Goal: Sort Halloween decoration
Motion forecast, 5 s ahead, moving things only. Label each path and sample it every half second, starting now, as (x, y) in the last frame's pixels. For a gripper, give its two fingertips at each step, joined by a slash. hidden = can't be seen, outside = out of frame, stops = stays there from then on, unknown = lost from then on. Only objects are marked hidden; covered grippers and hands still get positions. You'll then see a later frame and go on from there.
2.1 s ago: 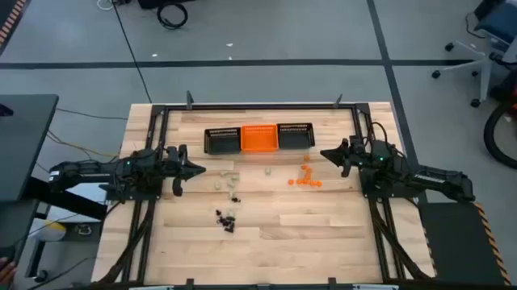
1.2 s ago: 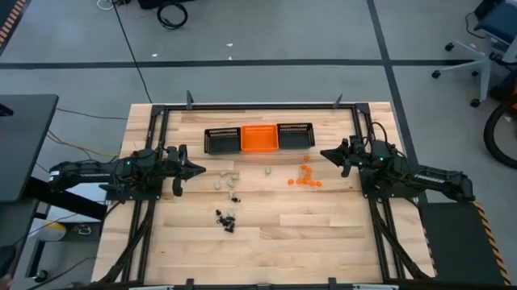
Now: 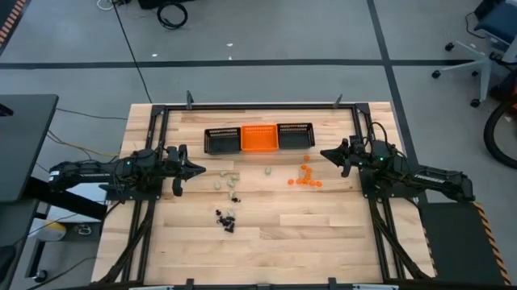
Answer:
robot's left gripper: (206, 170)/(206, 171) (206, 170)/(206, 171) (198, 147)/(198, 148) (197, 147)/(197, 147) (183, 137)/(183, 138) (182, 127)/(182, 127) (203, 137)/(203, 138) (203, 143)/(207, 145) (208, 150)/(212, 153) (212, 149)/(216, 152) (213, 150)/(217, 153)
robot's right gripper: (321, 151)/(321, 151) (321, 151)/(321, 151) (321, 151)/(321, 151) (321, 151)/(321, 151) (328, 139)/(328, 138) (320, 151)/(320, 151) (307, 156)/(308, 156) (285, 165)/(286, 164) (302, 172)/(307, 167) stops

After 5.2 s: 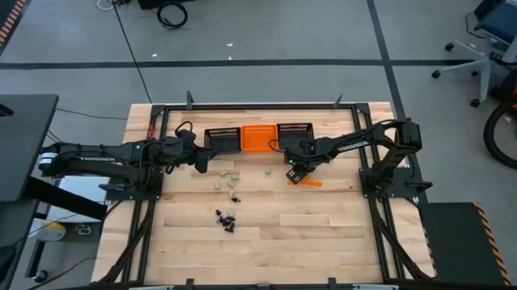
robot's right gripper: (299, 172)/(303, 167) (298, 173)/(301, 170) (288, 172)/(291, 169) (285, 145)/(288, 143) (289, 141)/(294, 139) (293, 149)/(299, 145) (303, 159)/(311, 155) (302, 160)/(309, 156) (302, 161)/(306, 158) (301, 164)/(304, 161) (288, 160)/(291, 158)

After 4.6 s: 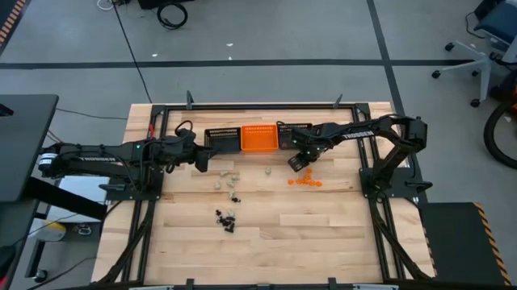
robot's right gripper: (300, 164)/(303, 161) (285, 158)/(287, 156) (285, 144)/(288, 142) (294, 135)/(298, 133) (296, 138)/(299, 135) (296, 140)/(301, 136) (302, 152)/(307, 147) (304, 156)/(309, 151) (310, 158)/(312, 151) (308, 170)/(309, 163) (311, 159)/(313, 152)

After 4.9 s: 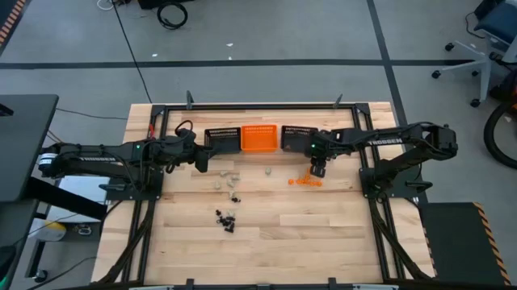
robot's right gripper: (311, 160)/(313, 153) (309, 173)/(311, 166) (308, 172)/(310, 165) (308, 173)/(310, 166) (307, 173)/(309, 167) (307, 173)/(309, 168) (302, 171)/(303, 167) (292, 155)/(294, 151) (297, 140)/(301, 136) (300, 141)/(304, 137) (297, 150)/(301, 144)

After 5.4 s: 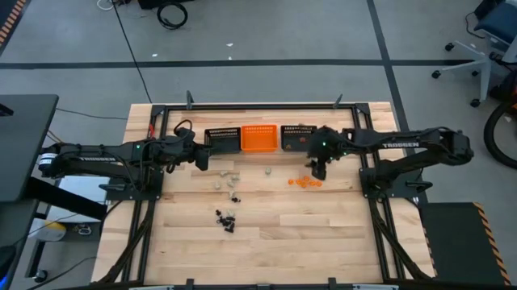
small orange pumpkin: (318, 184) hidden hidden hidden hidden hidden hidden hidden (292, 146) hidden hidden
robot's right gripper: (306, 167)/(307, 159) (316, 187)/(315, 178) (318, 190)/(318, 182) (317, 188)/(317, 183) (312, 183)/(312, 179) (304, 160)/(304, 156) (302, 142)/(303, 139) (305, 143)/(308, 138) (300, 144)/(303, 138) (294, 172)/(293, 164) (291, 182)/(291, 171)

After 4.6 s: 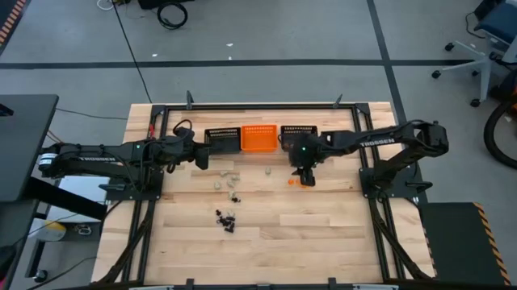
robot's right gripper: (292, 175)/(291, 167) (290, 185)/(289, 174) (290, 188)/(289, 180) (291, 186)/(291, 182) (284, 174)/(284, 170) (285, 146)/(285, 142) (294, 136)/(295, 132) (302, 139)/(303, 136) (301, 140)/(303, 133) (290, 155)/(290, 148) (296, 179)/(295, 171)

